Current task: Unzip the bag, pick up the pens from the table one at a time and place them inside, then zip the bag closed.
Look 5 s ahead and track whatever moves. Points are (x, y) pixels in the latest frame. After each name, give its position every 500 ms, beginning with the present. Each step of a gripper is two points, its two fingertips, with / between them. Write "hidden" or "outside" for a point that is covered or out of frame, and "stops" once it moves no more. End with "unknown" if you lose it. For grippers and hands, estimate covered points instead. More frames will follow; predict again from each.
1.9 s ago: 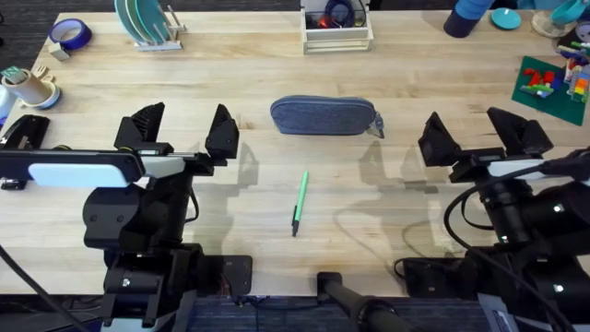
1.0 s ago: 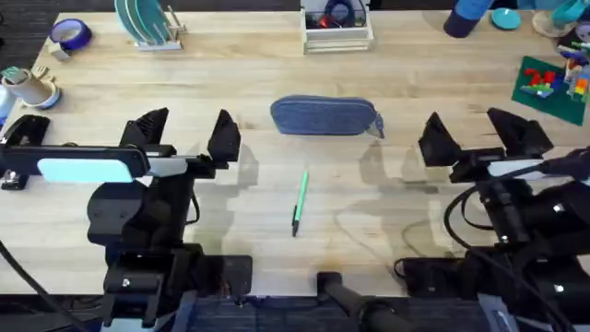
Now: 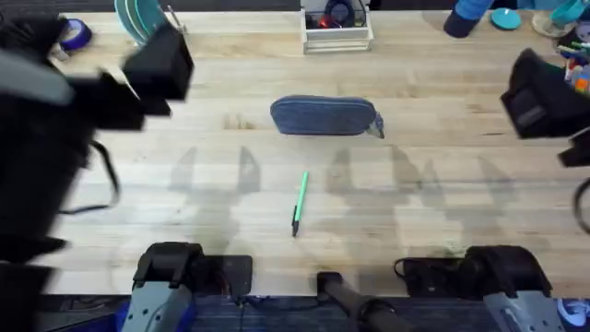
robot's left gripper: (66, 18)/(157, 21) outside outside (124, 8)/(198, 42) (188, 30)/(227, 82) (220, 60)/(236, 104) (244, 75)/(245, 113) (261, 87)/(261, 123) (279, 93)/(280, 128) (281, 93)/(282, 128) (281, 109)/(281, 109)
robot's right gripper: (533, 51)/outside (555, 24)/outside (489, 45)/(563, 12) (477, 48)/(545, 16) (477, 48)/(544, 16) (477, 49)/(544, 16) (477, 49)/(544, 16) (477, 49)/(544, 16) (470, 52)/(533, 21) (463, 68)/(521, 41) (463, 68)/(521, 41)

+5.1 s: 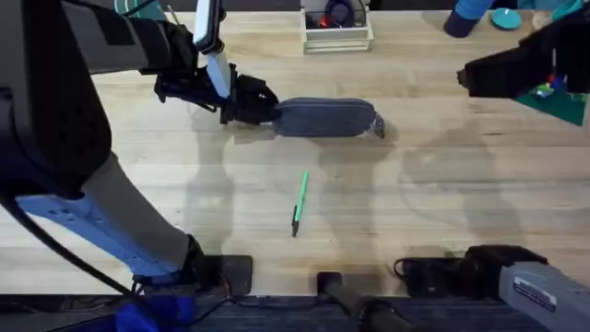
robot's right gripper: (463, 69)/(521, 41) (456, 104)/(497, 54) (441, 139)/(469, 92) (431, 163)/(445, 112) (423, 168)/(426, 122) (413, 153)/(415, 111) (392, 144)/(396, 106) (373, 140)/(383, 107) (368, 141)/(383, 112) (367, 145)/(387, 121) (359, 141)/(383, 118)

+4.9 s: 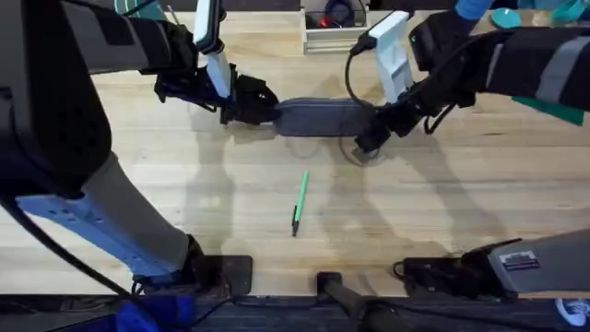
robot's right gripper: (361, 141)/(385, 118) (360, 142)/(384, 117) (360, 142)/(384, 117) (372, 127)/(372, 127) (375, 126)/(375, 126) (377, 124)/(377, 124) (381, 116)/(381, 116) (382, 108)/(382, 108) (377, 107)/(377, 107) (372, 98)/(372, 98) (365, 99)/(366, 99)

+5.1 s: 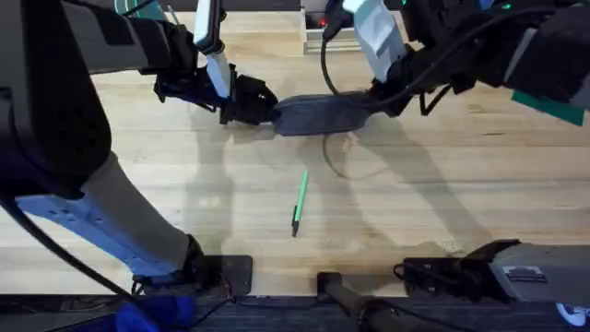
robot's left gripper: (281, 109)/(281, 109) (281, 110)/(281, 110) (281, 110)/(281, 110) (281, 110)/(281, 110) (281, 109)/(281, 110) (281, 109)/(281, 110) (281, 109)/(281, 110) (279, 95)/(281, 129) (275, 99)/(277, 131) (250, 90)/(259, 128) (225, 97)/(255, 146)
robot's right gripper: (365, 97)/(365, 97) (347, 90)/(347, 90) (325, 88)/(325, 88) (307, 93)/(307, 93) (289, 97)/(289, 97) (282, 100)/(284, 98) (268, 116)/(290, 79) (269, 117)/(291, 81) (277, 129)/(298, 92) (338, 115)/(365, 74) (358, 108)/(385, 58)

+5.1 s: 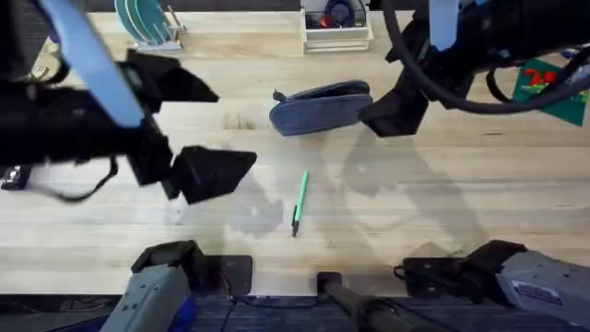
robot's left gripper: (219, 100)/(253, 148) (191, 118)/(239, 163) (191, 122)/(239, 166) stops
robot's right gripper: (359, 109)/(385, 59) (367, 95)/(371, 86) (378, 86)/(378, 86) (360, 76)/(360, 76) (350, 82)/(350, 82) (344, 88)/(344, 88) (340, 100)/(340, 100) (336, 119)/(338, 88) (336, 121)/(337, 87) (337, 122)/(339, 88) (350, 117)/(357, 79)

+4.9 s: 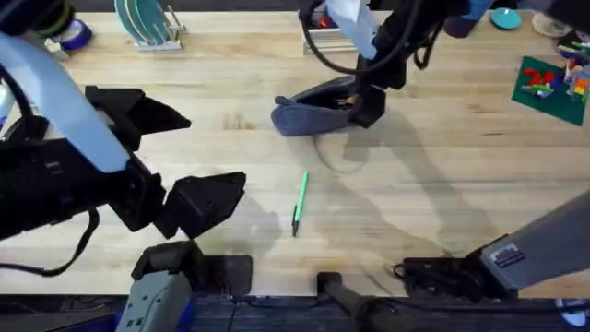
robot's left gripper: (191, 124)/(239, 167) (191, 124)/(239, 167) (191, 125)/(240, 166) (180, 135)/(234, 160) (177, 141)/(233, 157) (217, 143)/(265, 158) (250, 147)/(300, 160) (278, 160)/(324, 169) (278, 178)/(321, 184) (278, 185)/(319, 188) (300, 187)/(301, 187)
robot's right gripper: (348, 119)/(354, 82) (379, 125)/(394, 79) (412, 137)/(438, 85) (469, 158)/(515, 104) (473, 155)/(523, 104) stops

